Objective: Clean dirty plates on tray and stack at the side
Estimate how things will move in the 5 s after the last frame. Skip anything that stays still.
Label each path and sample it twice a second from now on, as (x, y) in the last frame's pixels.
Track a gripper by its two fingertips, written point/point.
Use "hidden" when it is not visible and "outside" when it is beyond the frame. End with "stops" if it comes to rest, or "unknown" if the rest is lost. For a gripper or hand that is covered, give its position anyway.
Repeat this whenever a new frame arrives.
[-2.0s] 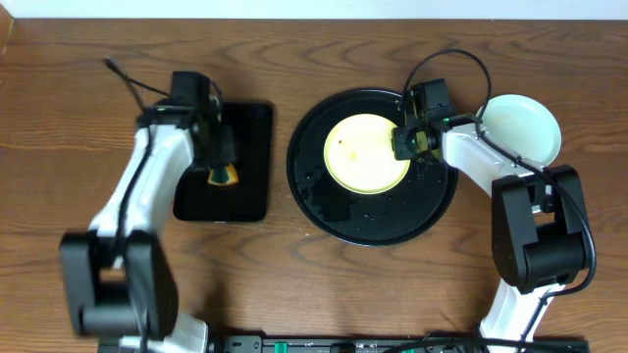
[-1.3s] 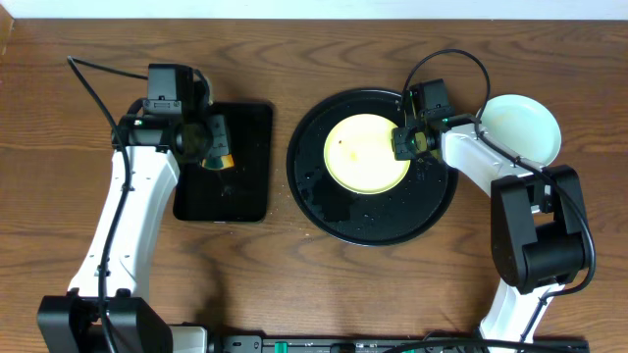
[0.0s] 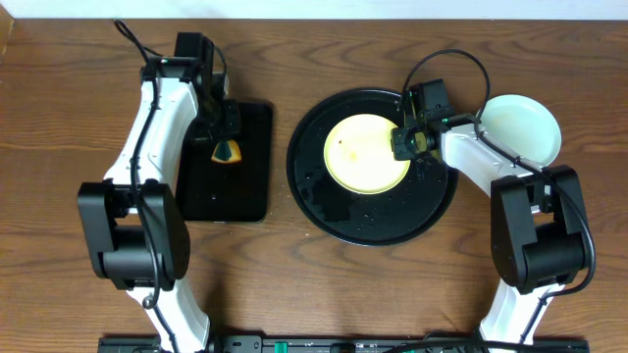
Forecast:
green and yellow sponge: (227, 146) (283, 112) (358, 143) (363, 152) (349, 133) (326, 99) (304, 65) (275, 75) (226, 144) (224, 167) (223, 164)
robot's left gripper: (227, 133)/(229, 133) (287, 99)/(289, 99) (364, 130)/(366, 131) (368, 140)/(370, 141) (368, 143)/(369, 145) (343, 124)/(345, 125) (307, 84)/(309, 85) (269, 101)/(272, 102) (217, 139)/(219, 139) (206, 161)/(240, 159) (205, 161)/(242, 159)

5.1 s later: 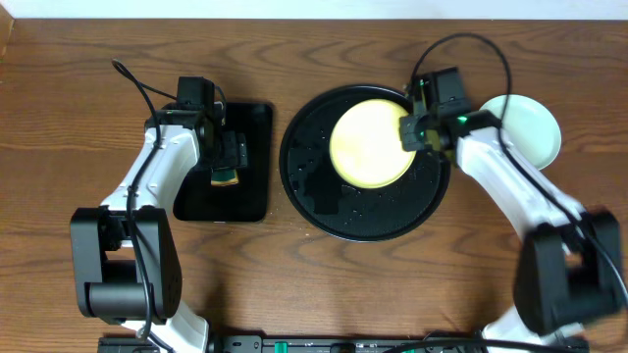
yellow plate: (373, 143) (376, 133) (379, 124) (388, 113) (474, 87) (542, 102) (518, 132) stops
robot's right gripper: (416, 124)/(416, 124) (413, 108)/(413, 108) (401, 113)/(401, 113) (393, 113)/(393, 113) (531, 93)/(531, 93) (600, 111)/(600, 111) (556, 115)/(591, 133) (475, 126)/(517, 133) (425, 131)/(466, 129) (425, 132)/(465, 129) (432, 118)/(485, 99)

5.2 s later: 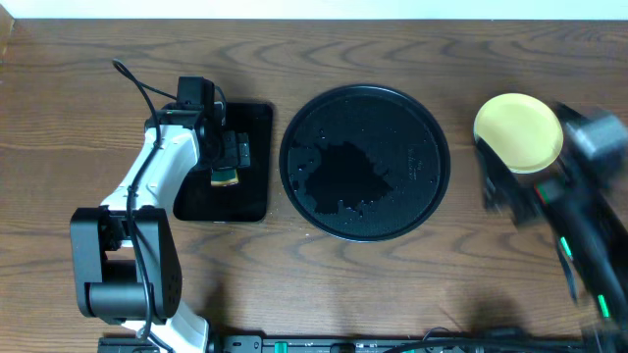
robot's left gripper: (202, 161)/(245, 159) (202, 161)/(245, 159) (202, 161)/(245, 159) (202, 161)/(245, 159) (202, 161)/(245, 159) (181, 125)/(232, 124) (125, 186)/(195, 188) (151, 188)/(208, 189) (171, 186)/(220, 187) (185, 202)/(229, 198) (184, 202)/(229, 198)
robot's right gripper: (479, 139)/(555, 110) (485, 192)/(564, 174) (458, 195)/(518, 185) (449, 204)/(504, 196) stops

